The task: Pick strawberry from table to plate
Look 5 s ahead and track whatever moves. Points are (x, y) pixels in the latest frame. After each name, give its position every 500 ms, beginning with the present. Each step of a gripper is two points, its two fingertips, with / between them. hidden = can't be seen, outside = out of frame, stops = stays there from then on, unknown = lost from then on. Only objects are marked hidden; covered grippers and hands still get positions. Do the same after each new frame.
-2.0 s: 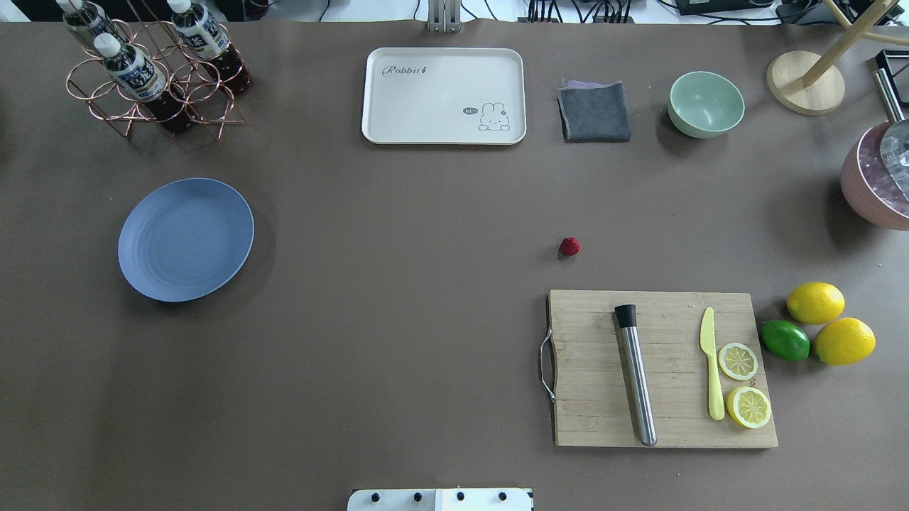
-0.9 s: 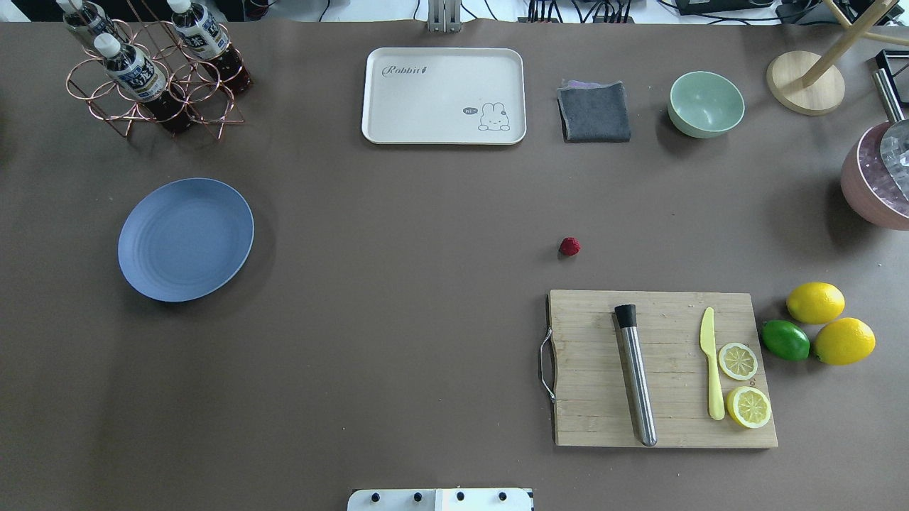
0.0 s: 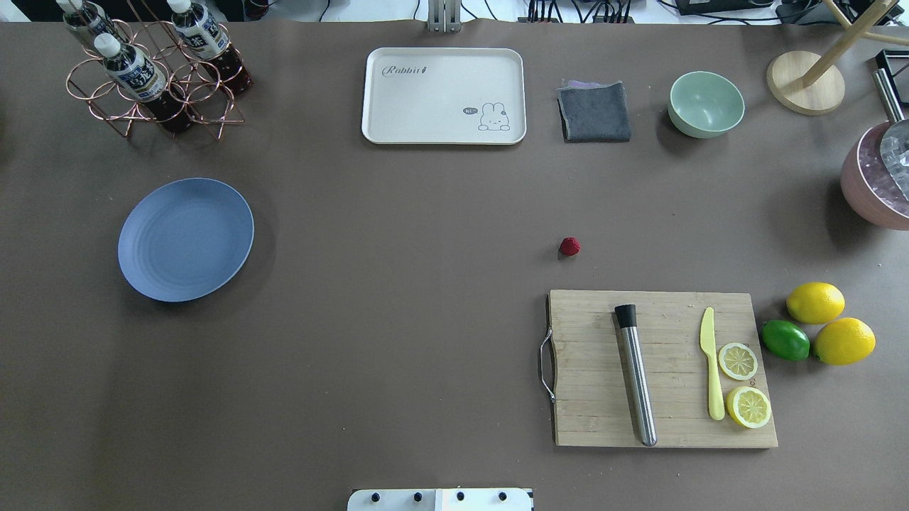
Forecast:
blue plate: (186, 240) (186, 240) (186, 240) (186, 240) (186, 240) (186, 240) (186, 240) (186, 240) (189, 240) (195, 240) (227, 220)
robot's left gripper: outside outside outside outside outside outside/(23, 173) (58, 206)/(101, 207) (110, 223)/(148, 226) (128, 230)/(152, 232) (138, 224)/(140, 225) (169, 206)/(171, 206)
robot's right gripper: outside outside outside outside outside outside (818, 181)/(873, 175) (770, 192)/(824, 187) stops

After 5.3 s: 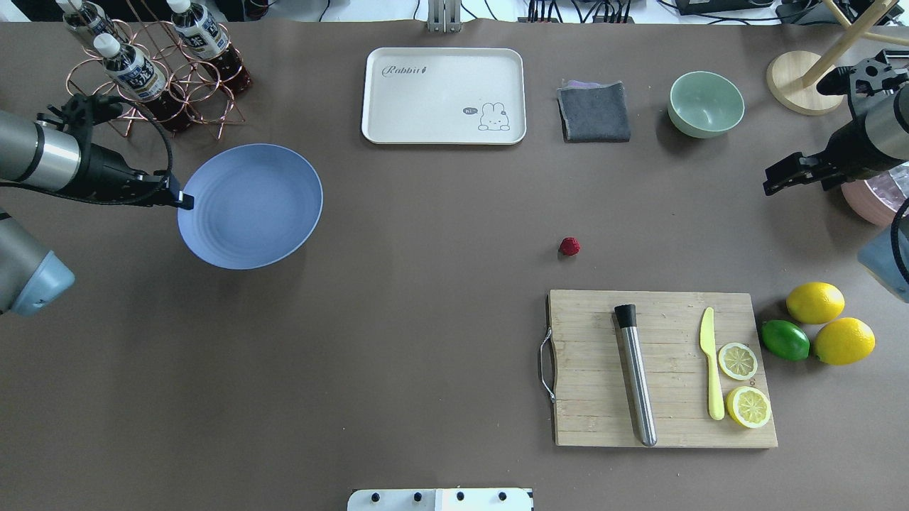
blue plate: (250, 206) (325, 218) (400, 230) (434, 237) stops
red strawberry: (570, 247) (570, 247) (570, 247) (570, 247) (570, 247) (570, 247) (570, 247) (570, 247) (570, 247) (560, 242) (542, 234)
robot's left gripper: (220, 207)/(222, 207) (316, 225)/(318, 224) (364, 237)/(366, 236) (369, 241)/(373, 240) (325, 224)/(363, 213) (275, 208)/(318, 197) (265, 209)/(308, 198) stops
robot's right gripper: (767, 189)/(821, 184) (767, 188)/(821, 183) (765, 184)/(819, 179) (754, 181)/(808, 176) (698, 184)/(752, 182) (597, 225)/(649, 226) (570, 243)/(617, 243) (557, 249)/(599, 250) (556, 248)/(591, 249) (555, 249)/(583, 250) (533, 235)/(551, 235)

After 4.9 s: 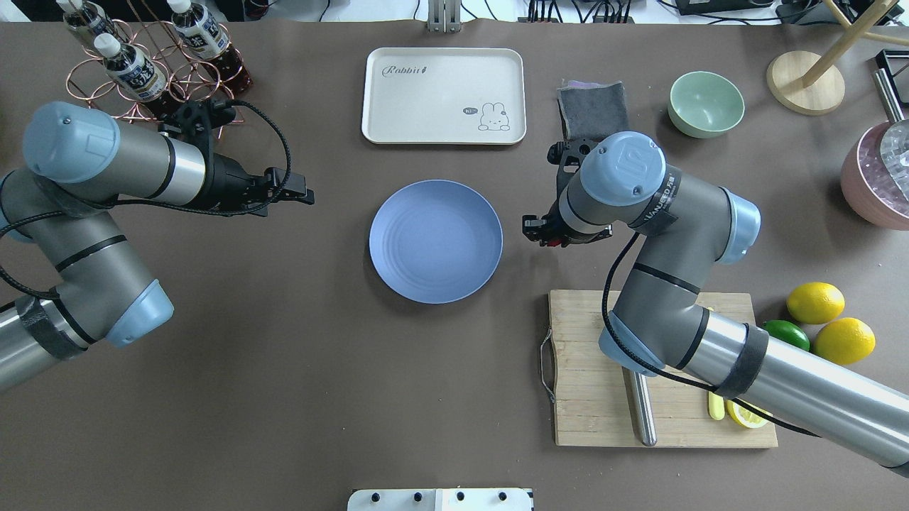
red strawberry: (552, 237) (510, 223) hidden hidden hidden hidden (438, 246) stops
robot's left gripper: (264, 209)/(307, 199) (230, 209)/(273, 200) (80, 170)/(133, 170) outside outside outside outside outside outside outside outside
robot's right gripper: (542, 240)/(560, 241) (501, 224)/(519, 226) (454, 234)/(472, 237) (429, 244)/(447, 248) (428, 249)/(446, 252) (427, 248)/(446, 251) (418, 225)/(458, 231) (444, 181)/(496, 188) (562, 140)/(616, 142) (766, 101)/(822, 95) outside

